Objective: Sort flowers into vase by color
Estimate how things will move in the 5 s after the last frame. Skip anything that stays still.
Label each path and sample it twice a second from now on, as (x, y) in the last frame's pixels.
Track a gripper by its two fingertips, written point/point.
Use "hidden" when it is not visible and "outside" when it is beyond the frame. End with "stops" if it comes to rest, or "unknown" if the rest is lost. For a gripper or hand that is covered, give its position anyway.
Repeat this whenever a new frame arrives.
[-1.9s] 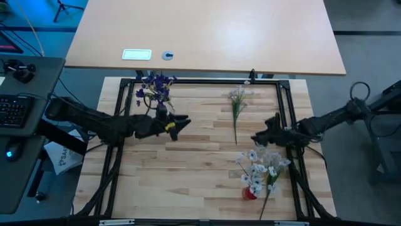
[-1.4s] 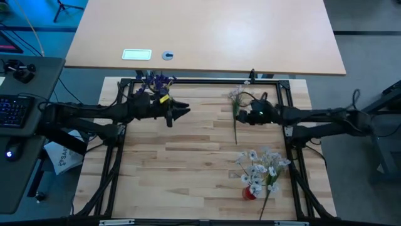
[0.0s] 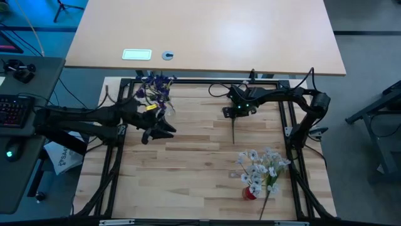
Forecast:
pale pinkish-white flower sprig: (237, 107) (236, 107) (235, 106) (237, 110) (249, 124) (276, 129) (316, 114) (311, 146) (301, 173) (287, 177) (272, 179)
robot's left gripper: (176, 131)/(174, 136) (169, 125)/(168, 130) (172, 126)/(171, 130) (173, 115)/(173, 119) (191, 124)/(192, 126) (212, 137)/(213, 138) (213, 137)/(213, 137) (213, 137)/(213, 137) (213, 136)/(213, 136) stops
robot's right gripper: (230, 118)/(236, 117) (230, 120)/(237, 119) (235, 117)/(235, 117) (244, 126)/(244, 126) (253, 143)/(253, 143) (275, 151)/(275, 151) (294, 132)/(294, 132) (305, 173)/(305, 173) (293, 193)/(293, 193) (273, 190)/(273, 190) (263, 192)/(263, 192)

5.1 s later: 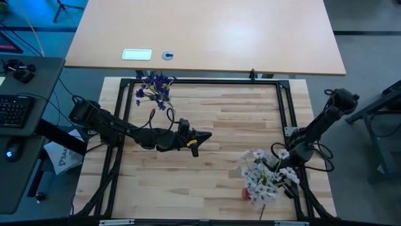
pale pinkish-white flower sprig: (270, 179) (261, 178) (257, 175) (258, 173) (265, 172) (269, 175) stops
robot's right gripper: (261, 192)/(261, 192) (256, 193)/(256, 193) (255, 193)/(255, 192) (264, 193)/(255, 184) (280, 192)/(270, 185) (298, 194)/(286, 191) (311, 172)/(296, 169) (282, 115)/(278, 106) (286, 92)/(289, 93) (265, 122)/(272, 121) (266, 124)/(273, 122)

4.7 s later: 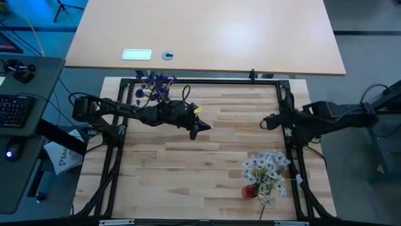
white flower bunch with green stem: (272, 174) (272, 174) (272, 174) (272, 174) (272, 174) (271, 173) (268, 171) (263, 161) (249, 119) (237, 97) (230, 98)
robot's left gripper: (210, 128)/(210, 128) (211, 132)/(211, 132) (211, 132)/(211, 132) (206, 139)/(206, 139) (206, 139)/(206, 139) (206, 139)/(206, 139) (206, 136)/(206, 136) (208, 131)/(208, 131) (208, 124)/(208, 124) (211, 117)/(211, 117) (213, 113)/(213, 119)
robot's right gripper: (264, 119)/(271, 117) (266, 132)/(273, 131) (256, 135)/(262, 134) (264, 143)/(271, 142) (272, 157)/(278, 156) (272, 162)/(279, 160) (269, 169)/(276, 167) (258, 153)/(259, 152) (244, 114)/(244, 113) (233, 89)/(233, 89) (226, 91)/(226, 91)

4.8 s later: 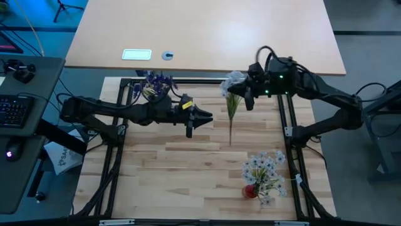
white flower bunch with green stem: (233, 96) (226, 100) (218, 104) (217, 104) (217, 105) (211, 104) (208, 102) (216, 101) (224, 102) (236, 101) (258, 104)
robot's left gripper: (213, 115)/(213, 118) (214, 115)/(213, 123) (216, 122)/(215, 130) (217, 127)/(216, 135) (216, 129)/(216, 129) (214, 130)/(214, 130) (210, 123)/(210, 123) (226, 127)/(226, 127) (227, 127)/(227, 127) (227, 127)/(227, 129) (217, 139)/(218, 144)
robot's right gripper: (229, 90)/(229, 90) (225, 93)/(225, 93) (218, 97)/(218, 97) (217, 96)/(217, 96) (218, 98)/(217, 96) (245, 105)/(244, 95) (238, 128)/(238, 120) (219, 128)/(217, 120) (218, 125)/(218, 120) (226, 116)/(226, 116) (255, 120)/(255, 120)

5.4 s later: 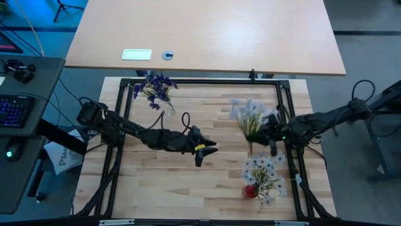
pale pinkish-white flower sprig: (270, 178) (271, 183) (273, 189) (271, 191) (269, 192) (269, 193) (269, 193) (270, 193) (273, 196) (265, 188) (259, 182)
white flower bunch with green stem: (252, 120) (239, 143) (239, 150) (247, 151) (253, 156) (258, 157) (264, 156) (264, 156) (256, 163) (253, 164) (250, 163)
white flower sprig with dark centres: (257, 172) (258, 175) (261, 177) (264, 178) (267, 180) (267, 180) (268, 181) (269, 182) (271, 186) (265, 180) (260, 174)
red vase: (250, 191) (250, 191) (250, 191) (250, 191) (250, 191) (250, 191) (250, 191) (251, 191) (253, 196) (248, 188) (244, 181)
robot's right gripper: (247, 137)/(247, 137) (240, 161)/(240, 161) (238, 166)/(238, 166) (246, 165)/(246, 165) (248, 170)/(248, 170) (250, 173)/(250, 173) (253, 170)/(253, 170) (257, 172)/(256, 172) (250, 178)/(250, 178) (246, 173)/(246, 173) (243, 171)/(243, 171)

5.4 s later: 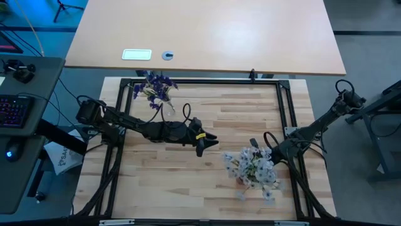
white flower bunch with green stem: (248, 163) (249, 157) (252, 154) (254, 156) (254, 156) (253, 155) (253, 154) (255, 153) (252, 152) (249, 156) (249, 156)
robot's left gripper: (217, 138)/(218, 142) (217, 141)/(218, 144) (217, 141)/(218, 145) (217, 141)/(218, 145) (215, 141)/(216, 145) (214, 140)/(216, 144) (214, 140)/(215, 144) (214, 139)/(215, 143) (211, 125)/(212, 129) stops
robot's right gripper: (243, 170)/(242, 168) (244, 170)/(241, 163) (254, 166)/(248, 154) (249, 160)/(249, 159) (249, 162)/(249, 162) (248, 162)/(248, 162) (246, 156)/(245, 154) (251, 159)/(247, 148) (251, 160)/(248, 149) (246, 162)/(246, 162) (246, 162)/(246, 161)

